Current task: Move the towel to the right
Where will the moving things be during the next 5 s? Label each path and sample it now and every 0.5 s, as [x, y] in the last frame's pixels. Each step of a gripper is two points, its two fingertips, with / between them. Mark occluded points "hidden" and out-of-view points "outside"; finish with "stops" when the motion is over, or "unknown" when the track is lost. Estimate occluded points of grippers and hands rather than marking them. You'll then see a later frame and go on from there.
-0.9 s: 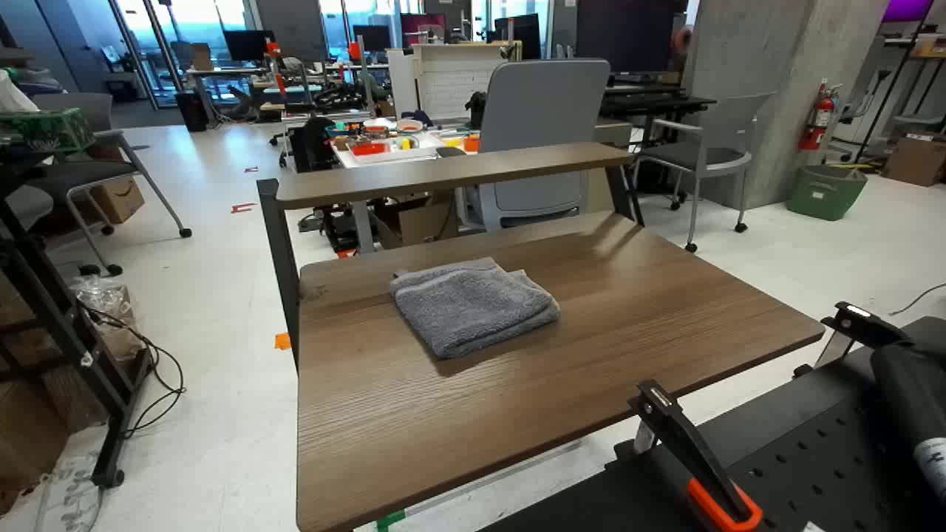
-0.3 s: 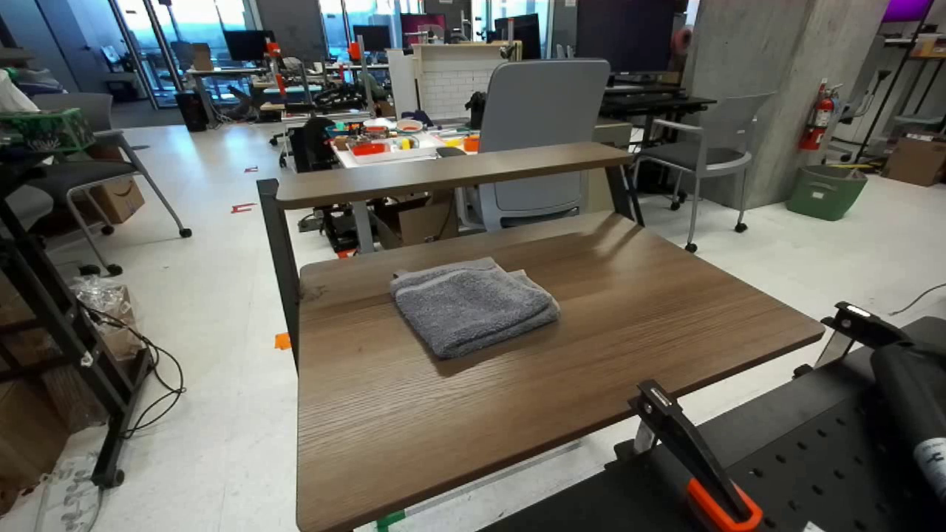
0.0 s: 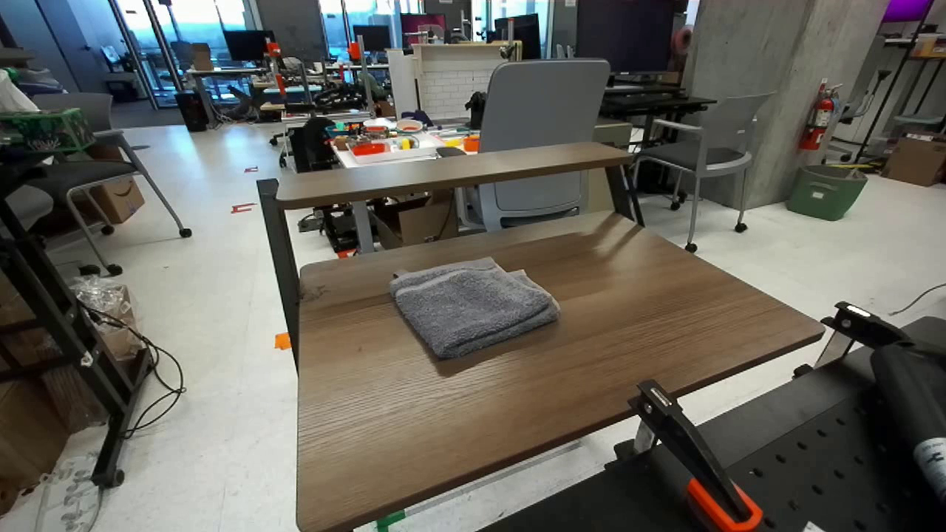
gripper: outside outside outside outside outside outside outside outside outside outside [733, 53]/[610, 53]

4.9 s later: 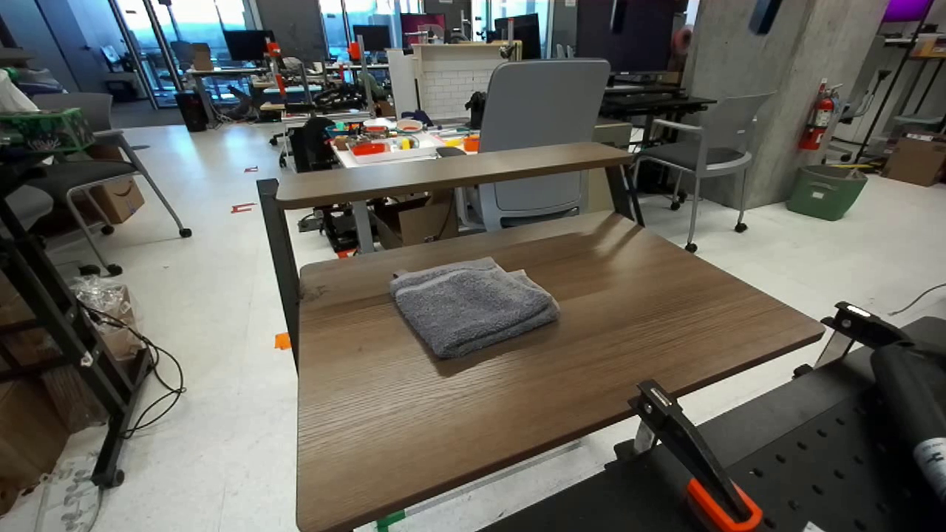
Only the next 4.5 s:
folded gray towel: [475, 307] [475, 307] [475, 307] [475, 307] [475, 307] [490, 302] [539, 294] [613, 293] [670, 299] [674, 297]
gripper: [754, 28]/[624, 28] [637, 165]/[542, 158] [569, 235]/[495, 228] [521, 273]/[455, 265] [521, 296]/[460, 289] [528, 305]/[469, 299] [580, 298]/[523, 294] [662, 309]/[600, 306] [727, 308]/[658, 304] [734, 255]/[660, 255]

